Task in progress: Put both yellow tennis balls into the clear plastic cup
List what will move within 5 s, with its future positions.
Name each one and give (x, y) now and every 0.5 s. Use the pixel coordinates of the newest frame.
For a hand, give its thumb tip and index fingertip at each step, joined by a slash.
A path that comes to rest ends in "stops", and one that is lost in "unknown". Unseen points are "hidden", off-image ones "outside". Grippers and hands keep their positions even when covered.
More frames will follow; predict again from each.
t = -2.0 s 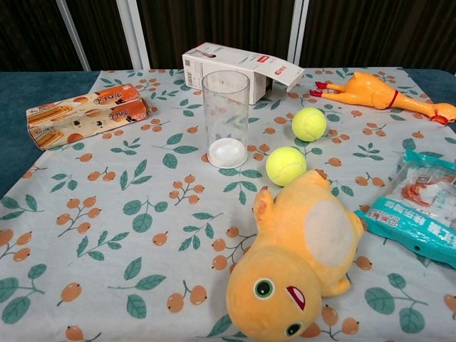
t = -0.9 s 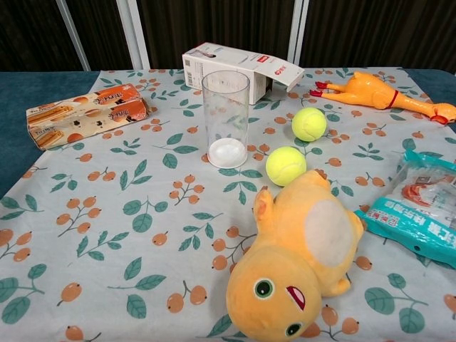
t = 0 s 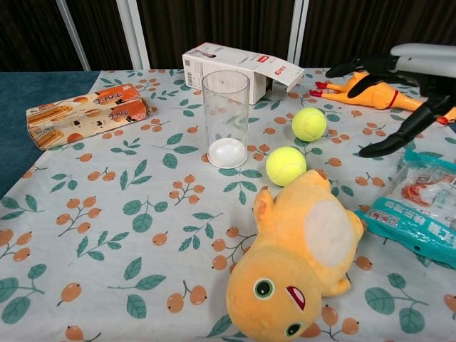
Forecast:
yellow tennis ball: (286, 167) (286, 167) (286, 167) (286, 167) (283, 169) (277, 170) (291, 150) (350, 61) (288, 29) (222, 40) (222, 73)
black and silver robot hand: (362, 152)/(328, 74) (307, 168)/(286, 101) (290, 178)/(275, 123) (297, 181)/(274, 143) (290, 184)/(268, 153) (276, 190)/(265, 155) (286, 171)/(280, 134) (340, 86)/(337, 41) (280, 54)/(282, 10) (214, 65)/(215, 20) (217, 87)/(212, 46)

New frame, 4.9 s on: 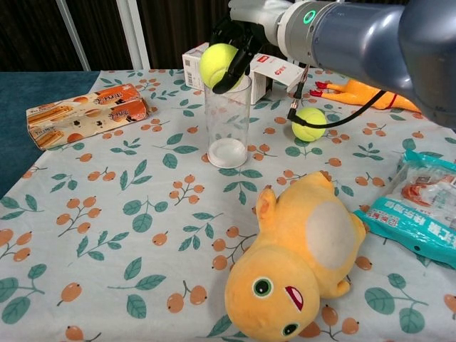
yellow tennis ball: (222, 66) (225, 114) (228, 140) stops
yellow tennis ball: (309, 124) (309, 124) (309, 124) (309, 124) (309, 124) (309, 124) (307, 124) (304, 124) (304, 125) (309, 105) (312, 48)
black and silver robot hand: (216, 89)/(212, 46) (223, 75)/(215, 45) (232, 56)/(223, 34) (294, 78)/(283, 47) (336, 114)/(327, 84) (326, 129)/(319, 100) (311, 137)/(303, 107) (300, 134)/(294, 105) (296, 135)/(293, 111) (300, 116)/(296, 92) (304, 59)/(299, 34)

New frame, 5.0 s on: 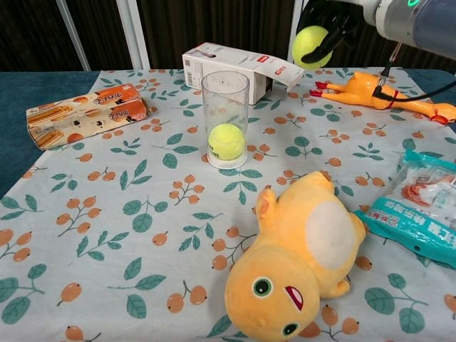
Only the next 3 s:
yellow tennis ball: (312, 48) (246, 33) (227, 58) (235, 63) (224, 112) stops
black and silver robot hand: (304, 59)/(299, 34) (237, 45)/(232, 14) (218, 70)/(212, 41) (227, 73)/(218, 46) (237, 66)/(224, 41) (293, 26)/(284, 0) outside

